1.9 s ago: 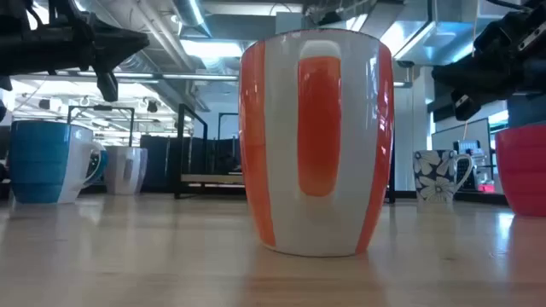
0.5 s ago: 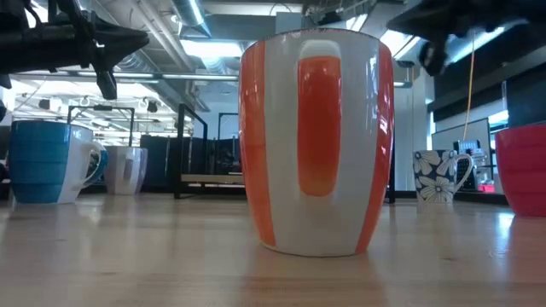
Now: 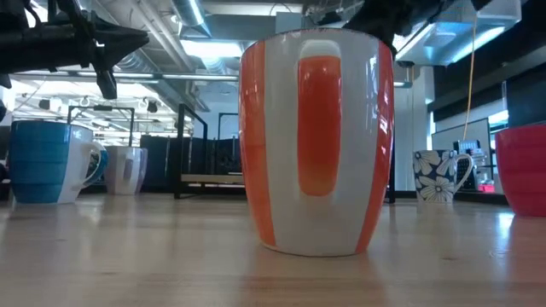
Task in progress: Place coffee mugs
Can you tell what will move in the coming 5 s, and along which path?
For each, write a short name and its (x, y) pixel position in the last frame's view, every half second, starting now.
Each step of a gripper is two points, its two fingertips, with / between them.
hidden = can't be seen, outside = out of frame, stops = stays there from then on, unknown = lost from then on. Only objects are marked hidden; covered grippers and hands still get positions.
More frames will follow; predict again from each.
robot's right gripper: (327, 36)/(327, 36) (315, 82)/(318, 88) (294, 123)/(314, 137) (293, 140)/(302, 143) (296, 144)/(299, 145) (298, 97)/(302, 98) (323, 97)/(327, 97) (330, 105)/(334, 106) (317, 114)/(321, 114) (326, 127)/(330, 127) (329, 137)/(333, 137)

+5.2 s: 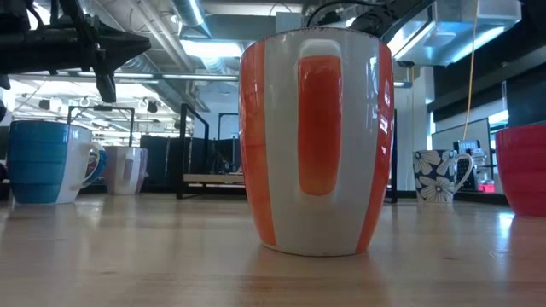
robot's right gripper: (333, 138)/(336, 138) (330, 138)/(340, 138) (328, 123)/(343, 123) (312, 99)/(324, 100) (294, 106)/(301, 102) (308, 131)/(312, 126) (316, 133)/(318, 128) (329, 135)/(330, 130) (314, 104)/(317, 99) (340, 36)/(346, 35) (391, 52)/(400, 53)

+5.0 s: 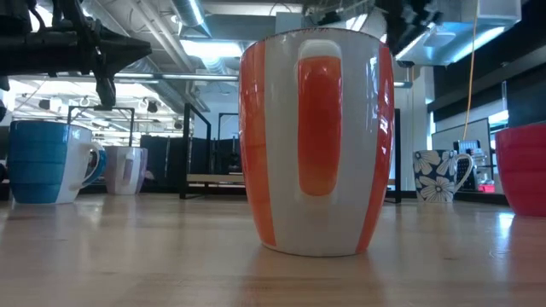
blue and white floral mug: (438, 176) (438, 176) (438, 176) (438, 176) (438, 176) (438, 176) (438, 176) (436, 167) (441, 146) (457, 117) (443, 108)
robot's right gripper: (388, 51)/(397, 51) (420, 72)/(433, 73) (444, 102)/(461, 99) (455, 116)/(465, 112) (465, 141)/(474, 136) (468, 156)/(475, 151) (463, 163)/(468, 159) (465, 163)/(466, 162) (472, 123)/(474, 123) (486, 99)/(488, 100) (471, 89)/(473, 91)

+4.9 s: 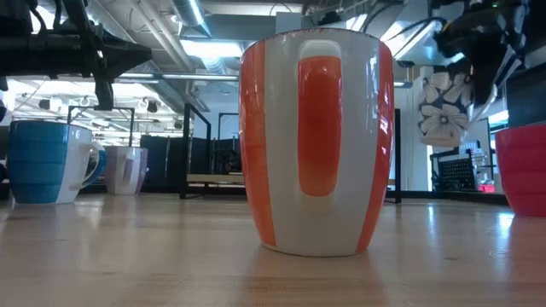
blue and white floral mug: (451, 108) (392, 107) hidden hidden hidden hidden hidden hidden hidden hidden hidden
robot's left gripper: (153, 55)/(152, 52) (153, 60)/(153, 57) (153, 61)/(153, 57) (153, 61)/(153, 58) (153, 61)/(153, 58) (153, 61)/(153, 58) (153, 59)/(152, 56) (153, 59)/(152, 56) (153, 61)/(152, 55) (147, 43)/(139, 26) (167, 2)/outside
robot's right gripper: (480, 90)/(482, 91) (422, 97)/(424, 100) (385, 88)/(388, 90) (364, 100)/(367, 101) (378, 121)/(382, 120) (378, 130)/(382, 130) (375, 132)/(382, 132) (367, 121)/(380, 121) (355, 71)/(368, 74) outside/(369, 5) outside

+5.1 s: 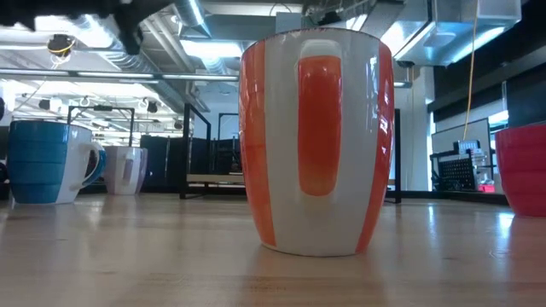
red and white mug: (543, 170) (543, 170) (543, 170) (543, 170) (543, 170) (539, 170) (536, 161) (490, 99) (377, 77) hidden hidden
robot's right gripper: outside outside outside outside outside outside outside (540, 66)/(540, 70) (376, 55)/(379, 58) (299, 92)/(303, 93) (288, 126)/(292, 127)

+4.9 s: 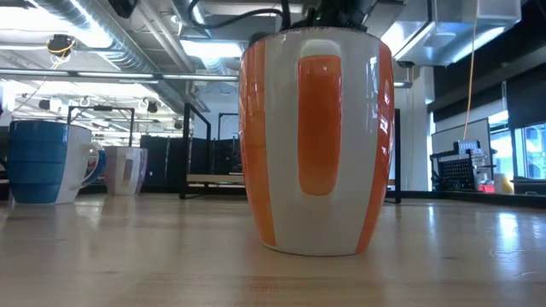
robot's left gripper: outside outside (181, 2)/outside (222, 47)/(224, 30) (274, 128)/(285, 116) (278, 162)/(289, 154) (249, 161)/(260, 157) (264, 149)/(273, 142) (285, 152)/(295, 145) (283, 163)/(293, 157) (260, 86)/(265, 73)
robot's right gripper: (290, 121)/(295, 122) (291, 145)/(296, 146) (271, 124)/(295, 131) (365, 8)/(374, 18) outside/(450, 3) (484, 40)/(493, 42) (484, 39)/(494, 44) (480, 38)/(490, 43) (480, 37)/(489, 43) (468, 43)/(477, 50) (378, 96)/(391, 107)

